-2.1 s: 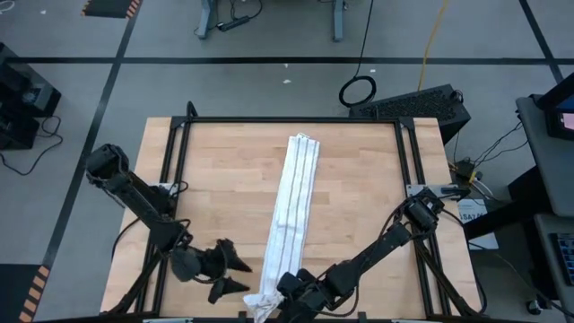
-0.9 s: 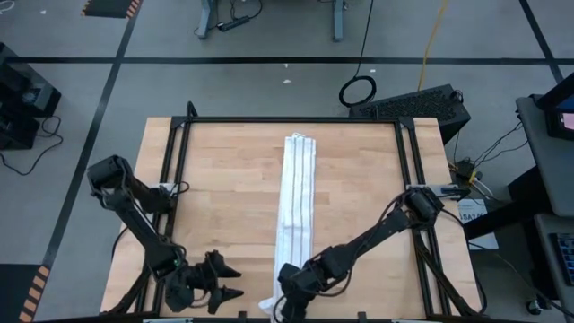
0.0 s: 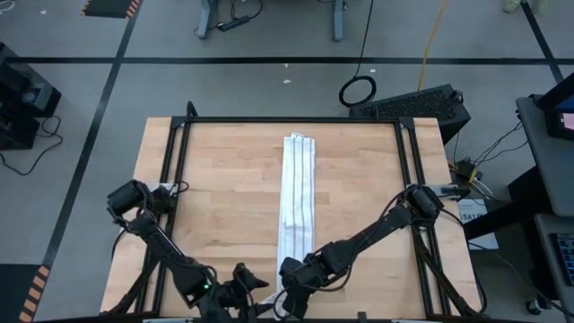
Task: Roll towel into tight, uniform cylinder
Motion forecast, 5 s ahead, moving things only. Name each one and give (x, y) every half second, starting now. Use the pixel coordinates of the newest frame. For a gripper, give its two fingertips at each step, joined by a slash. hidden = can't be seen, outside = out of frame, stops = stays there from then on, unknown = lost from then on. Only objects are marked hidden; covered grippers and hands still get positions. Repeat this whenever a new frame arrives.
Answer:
robot's left gripper: (270, 286)/(275, 307) (278, 288)/(282, 314) (279, 288)/(283, 308) (285, 309)/(285, 310) (293, 299)/(293, 300) (293, 299)/(293, 299) (298, 295)/(298, 296) (299, 290)/(299, 290) (299, 287)/(299, 288) (299, 286)/(299, 288) (298, 296)/(298, 296)
robot's right gripper: (294, 295)/(294, 295) (294, 295)/(294, 295) (293, 293)/(293, 293) (305, 308)/(305, 308) (318, 314)/(319, 309) (324, 320)/(328, 303) (315, 309)/(318, 293) (314, 309)/(315, 294) (313, 307)/(313, 291) (314, 309)/(315, 293) (324, 302)/(326, 286)

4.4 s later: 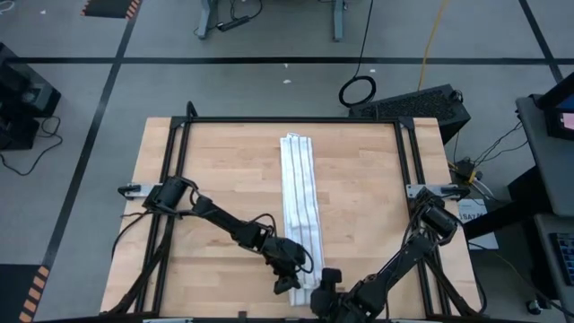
robot's left gripper: (299, 286)/(299, 288) (299, 295)/(299, 295) (297, 305)/(297, 305) (299, 304)/(299, 305) (300, 298)/(300, 298) (297, 289)/(296, 294) (288, 286)/(287, 296) (276, 302)/(275, 312) (287, 298)/(283, 316) (291, 292)/(286, 309) (289, 288)/(285, 305)
robot's right gripper: (314, 311)/(315, 294) (321, 309)/(323, 292) (319, 307)/(320, 290) (316, 310)/(316, 295) (315, 298)/(315, 298) (317, 299)/(317, 299) (312, 296)/(312, 296) (308, 294)/(308, 293) (308, 292)/(308, 292) (306, 291)/(306, 289) (310, 290)/(310, 278)

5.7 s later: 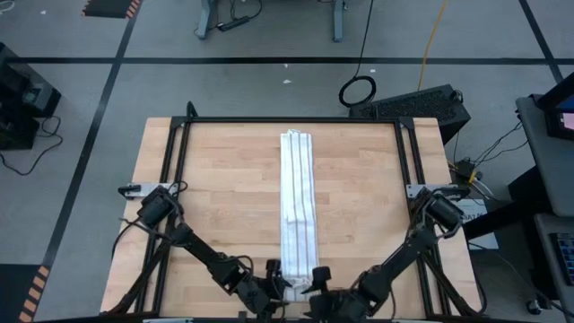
robot's left gripper: (291, 286)/(288, 304) (292, 285)/(289, 302) (293, 283)/(290, 301) (290, 286)/(286, 304) (288, 285)/(284, 298) (288, 285)/(288, 287) (295, 300)/(295, 302) (289, 298)/(289, 299) (290, 292)/(290, 293) (291, 290)/(291, 292) (278, 283)/(279, 293)
robot's right gripper: (304, 312)/(301, 293) (305, 301)/(305, 281) (304, 293)/(304, 283) (302, 288)/(302, 285) (299, 289)/(300, 286) (308, 295)/(307, 287) (319, 316)/(317, 295) (312, 309)/(311, 290) (302, 299)/(302, 284) (301, 293)/(301, 290) (300, 296)/(300, 294)

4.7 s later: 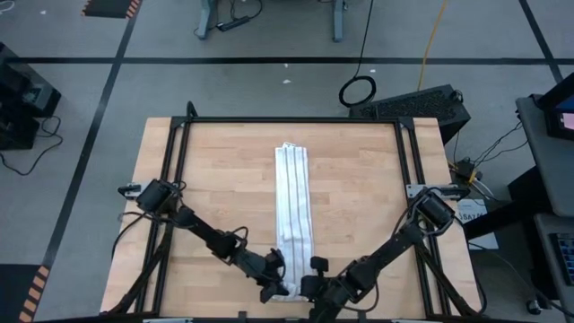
robot's left gripper: (286, 289)/(286, 295) (281, 279)/(280, 290) (277, 292)/(275, 306) (284, 293)/(283, 307) (280, 287)/(279, 306) (281, 288)/(280, 305) (279, 293)/(278, 298) (277, 288)/(276, 301) (277, 287)/(276, 300) (277, 285)/(276, 299) (280, 281)/(280, 294)
robot's right gripper: (300, 293)/(301, 292) (300, 298)/(300, 296) (294, 300)/(294, 298) (293, 297)/(293, 295) (293, 296)/(293, 294) (293, 298)/(293, 292) (292, 298)/(293, 292) (292, 296)/(292, 289) (294, 296)/(293, 278) (309, 306)/(302, 282) (306, 306)/(304, 281)

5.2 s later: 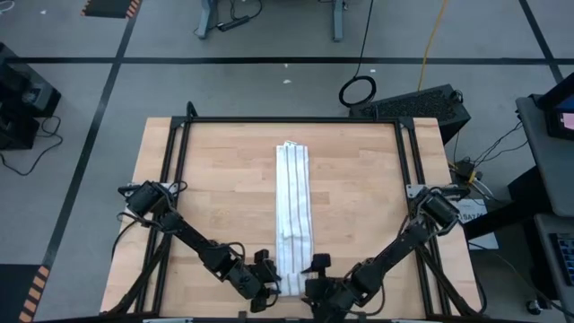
white striped towel: (293, 220) (293, 220) (293, 220) (293, 220) (292, 221) (293, 225) (293, 227) (294, 231) (294, 231) (292, 223) (293, 224)
robot's left gripper: (280, 280)/(280, 293) (281, 280)/(280, 293) (280, 280)/(280, 293) (280, 280)/(279, 293) (281, 285)/(278, 299) (282, 280)/(280, 294) (279, 286)/(276, 300) (275, 286)/(274, 299) (269, 277)/(268, 291) (265, 275)/(263, 290) (270, 269)/(269, 292)
robot's right gripper: (302, 298)/(302, 274) (302, 301)/(302, 277) (301, 298)/(301, 277) (302, 296)/(303, 277) (301, 293)/(302, 281) (299, 293)/(300, 287) (299, 294)/(299, 292) (299, 298)/(299, 295) (295, 297)/(295, 295) (284, 277)/(285, 276) (289, 291)/(290, 290)

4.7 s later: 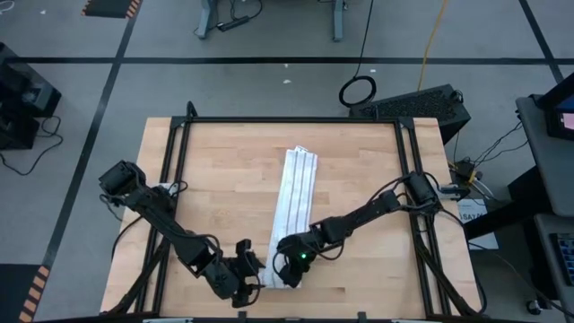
robot's left gripper: (265, 269)/(265, 288) (274, 283)/(271, 305) (275, 281)/(273, 295) (272, 293)/(271, 296) (279, 277)/(279, 280) (276, 277)/(276, 280) (276, 276)/(276, 279) (276, 274)/(277, 277) (263, 243)/(263, 256) (273, 270)/(266, 291) (278, 268)/(271, 291)
robot's right gripper: (285, 283)/(286, 282) (290, 294)/(291, 292) (289, 292)/(289, 291) (291, 299)/(292, 290) (302, 294)/(303, 276) (298, 289)/(300, 271) (293, 290)/(295, 273) (293, 289)/(294, 272) stops

